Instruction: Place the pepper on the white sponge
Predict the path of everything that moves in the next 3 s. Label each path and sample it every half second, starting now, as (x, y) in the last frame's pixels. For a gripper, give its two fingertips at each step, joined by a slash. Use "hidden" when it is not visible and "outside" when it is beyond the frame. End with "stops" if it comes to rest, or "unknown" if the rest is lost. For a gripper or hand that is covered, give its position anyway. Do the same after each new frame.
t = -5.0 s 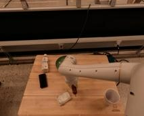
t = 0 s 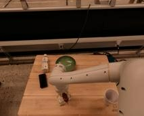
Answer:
robot's right gripper: (65, 96)/(63, 97) (65, 96)/(62, 97) (67, 95)/(61, 97) (68, 95)/(59, 98) (68, 95)/(59, 98) (69, 94)/(59, 98) (73, 93)/(57, 98)

